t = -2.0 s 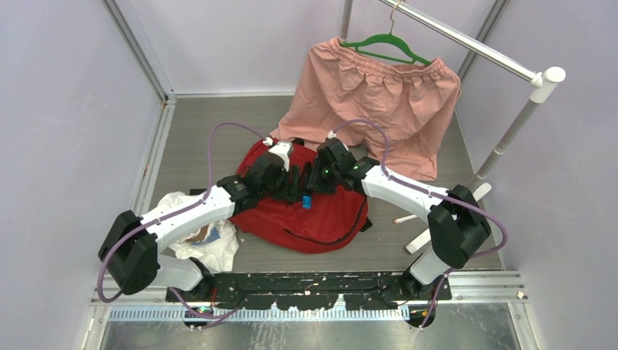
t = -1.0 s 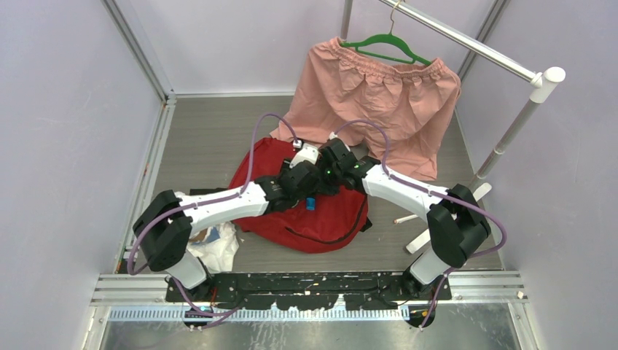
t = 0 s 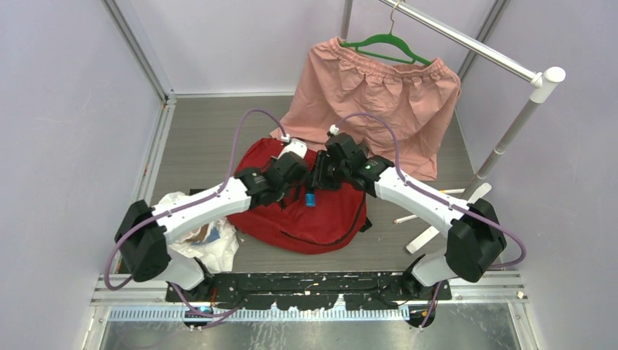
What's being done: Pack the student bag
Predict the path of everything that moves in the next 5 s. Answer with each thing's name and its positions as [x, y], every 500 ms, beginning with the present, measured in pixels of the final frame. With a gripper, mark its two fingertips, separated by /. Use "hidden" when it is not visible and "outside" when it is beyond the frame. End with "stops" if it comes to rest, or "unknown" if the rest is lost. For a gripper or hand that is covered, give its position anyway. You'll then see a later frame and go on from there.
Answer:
black marker with blue cap: [311, 191] [304, 209] [297, 196] hidden hidden hidden hidden hidden hidden hidden hidden
white pen with pale pink cap: [411, 217] [411, 217] [411, 217] [411, 217] hidden [411, 217] [411, 217] [406, 212] [371, 205] [301, 208] hidden
robot's right gripper: [306, 185]/[312, 187] [299, 202]/[305, 202] [292, 194]/[299, 194] [277, 176]/[288, 180] [298, 180]/[312, 184] [384, 200]/[401, 211] [398, 212]/[411, 224] [395, 210]/[396, 211] [370, 192]/[371, 193] [303, 220]/[305, 220] [274, 199]/[290, 197]

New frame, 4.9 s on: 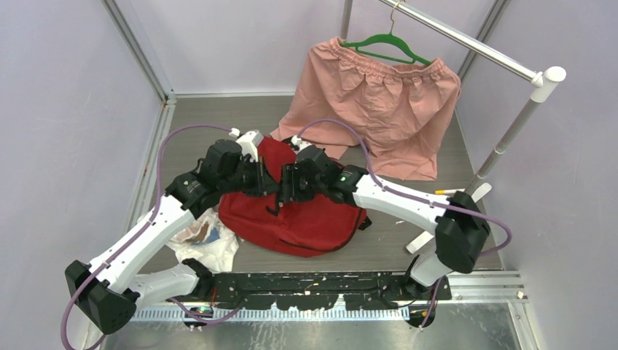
white pen with yellow cap: [451, 191] [451, 191] [451, 191] [451, 191] hidden hidden hidden hidden [450, 189] [448, 183] [404, 189]
robot's left gripper: [279, 188]/[280, 188] [280, 187]/[280, 187] [288, 193]/[288, 193] [291, 199]/[291, 199] [276, 189]/[286, 192] [266, 187]/[277, 190] [267, 186]/[277, 188] [266, 184]/[275, 185] [265, 183]/[274, 185] [266, 182]/[274, 183] [270, 184]/[282, 184]
robot's right gripper: [275, 199]/[287, 197] [309, 193]/[326, 193] [393, 206]/[412, 218] [401, 204]/[416, 218] [408, 175]/[419, 189] [428, 179]/[436, 194] [436, 192]/[441, 207] [435, 187]/[442, 201] [438, 180]/[444, 194] [440, 185]/[440, 185] [402, 194]/[403, 196]

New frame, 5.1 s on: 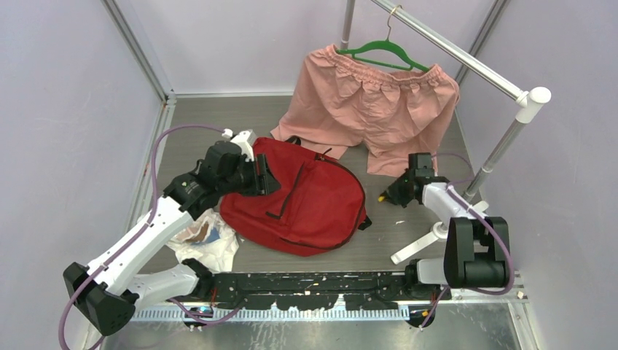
white pen with yellow cap: [391, 190] [370, 184] [338, 188] [319, 196] hidden hidden hidden hidden hidden hidden hidden
robot's left gripper: [266, 185]/[279, 185] [259, 186]/[281, 188] [274, 190]/[295, 198] [278, 188]/[279, 189] [277, 185]/[277, 185] [275, 185]/[275, 185] [265, 189]/[274, 191] [254, 200]/[263, 201] [250, 207]/[260, 209] [258, 209]/[273, 217] [259, 207]/[272, 212]
robot's right gripper: [384, 196]/[385, 197] [366, 192]/[367, 192] [340, 199]/[341, 199] [326, 208]/[327, 208] [293, 202]/[294, 202] [266, 180]/[279, 185] [292, 185]/[302, 188] [291, 186]/[291, 186] [282, 189]/[282, 189] [304, 195]/[312, 195] [304, 196]/[313, 196]

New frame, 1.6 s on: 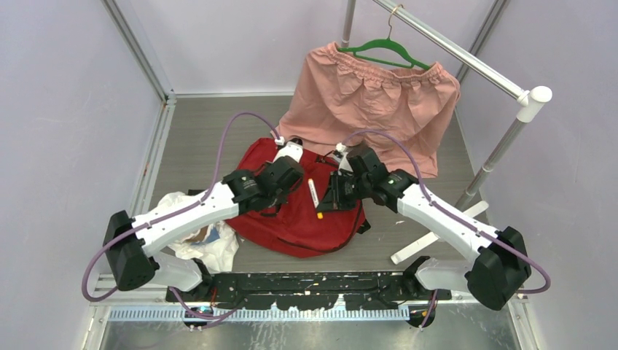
robot's left gripper: [278, 187]/[278, 187] [278, 187]/[278, 187] [273, 186]/[278, 187] [262, 193]/[271, 195] [252, 202]/[261, 203] [251, 211]/[265, 214] [260, 209]/[273, 216] [260, 206]/[273, 213] [264, 213]/[272, 218] [269, 212]/[269, 212] [259, 210]/[273, 219]
robot's right gripper: [318, 211]/[319, 211] [286, 195]/[287, 195] [266, 179]/[280, 184] [296, 186]/[300, 187] [283, 184]/[283, 184] [291, 190]/[292, 190] [305, 196]/[313, 196] stops

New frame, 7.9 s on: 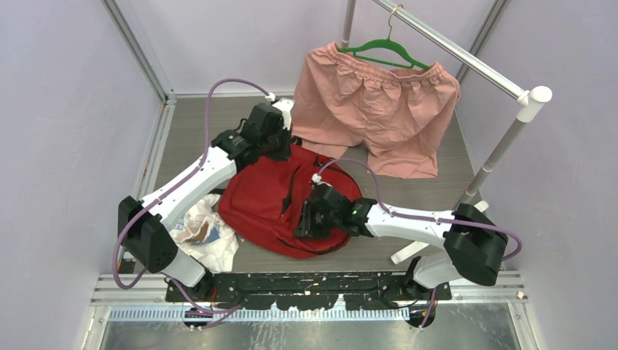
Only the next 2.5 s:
robot's left gripper: [290, 152]/[290, 152] [275, 163]/[277, 164] [253, 203]/[265, 202] [257, 221]/[270, 218] stops
robot's right gripper: [295, 234]/[302, 235] [293, 214]/[302, 213] [281, 197]/[291, 195] [281, 193]/[288, 192] [278, 193]/[286, 192] [273, 187]/[283, 186]

